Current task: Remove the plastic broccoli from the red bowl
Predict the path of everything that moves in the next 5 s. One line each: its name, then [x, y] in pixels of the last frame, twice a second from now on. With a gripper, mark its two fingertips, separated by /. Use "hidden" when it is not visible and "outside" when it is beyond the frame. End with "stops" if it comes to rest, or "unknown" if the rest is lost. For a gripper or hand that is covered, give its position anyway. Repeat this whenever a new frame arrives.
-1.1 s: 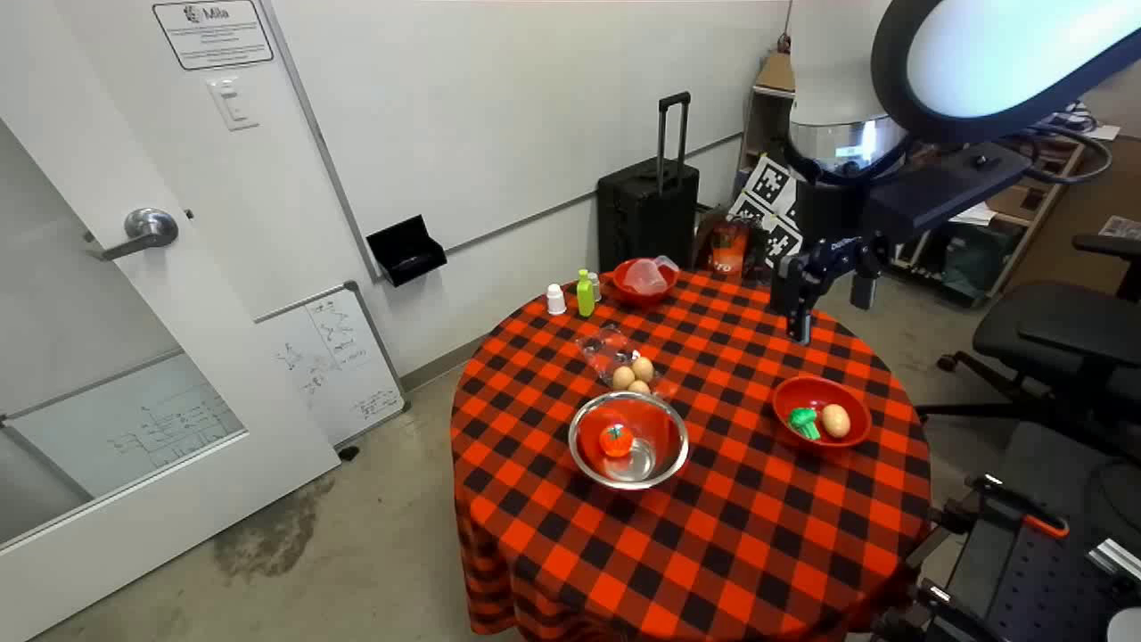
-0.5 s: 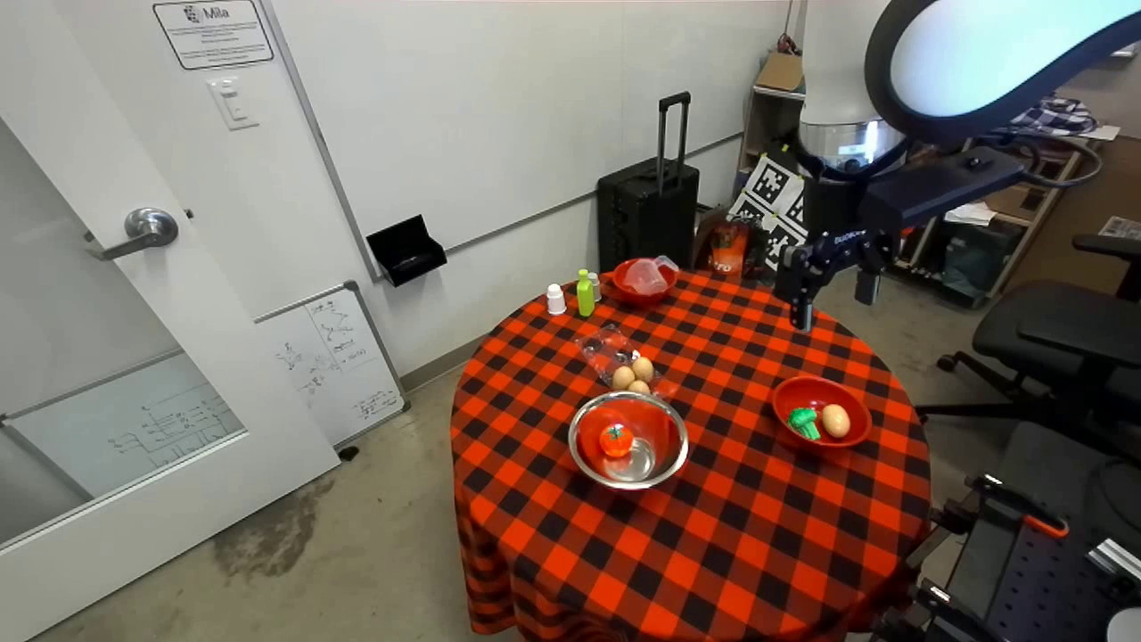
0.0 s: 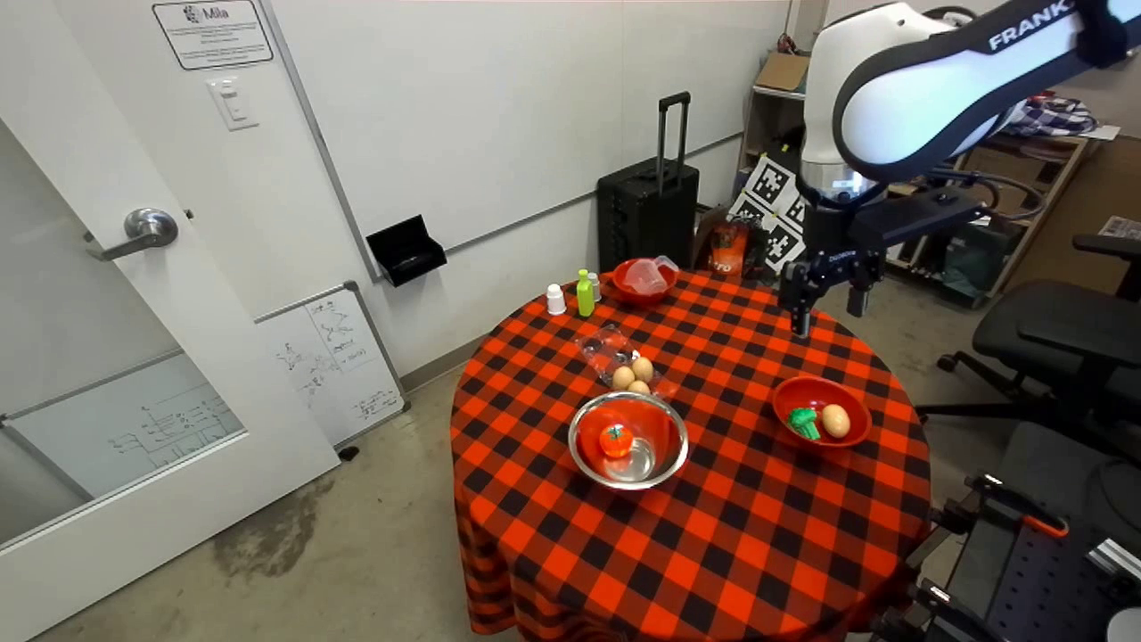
gripper: [853, 313]/[802, 333] [846, 347]/[799, 367] [841, 366]/[796, 386] [839, 384]/[793, 401] [837, 384]/[792, 400] [846, 383]/[801, 399] [844, 394]/[802, 411] [841, 400]/[801, 416] [834, 406]/[795, 423] [829, 411]/[793, 428] [821, 414]/[797, 425]

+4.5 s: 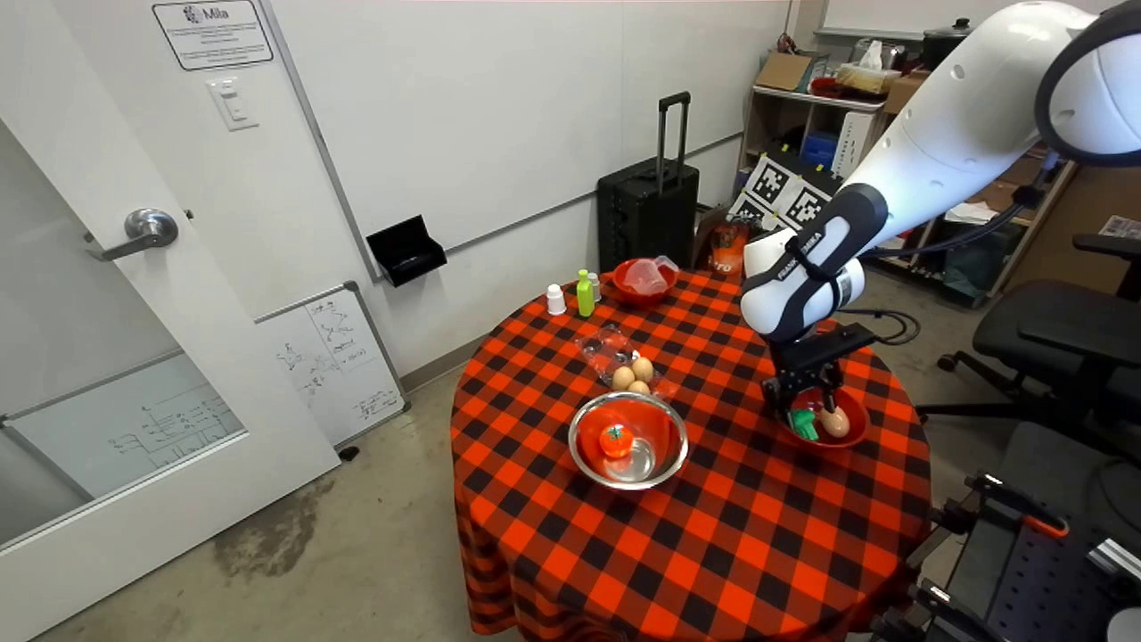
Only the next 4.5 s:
green plastic broccoli: [802, 423] [805, 422] [806, 419] [792, 404] [779, 389] [766, 395] [754, 424] [758, 430] [764, 432] [768, 433]
gripper: [830, 411]/[793, 428] [821, 415]/[797, 425] [821, 411]/[798, 422] [813, 390]/[791, 401] [794, 363]/[772, 377] [773, 379]/[754, 396] [759, 410]/[744, 428] [757, 423]/[743, 442] [757, 413]/[734, 445] [754, 396]/[728, 429]

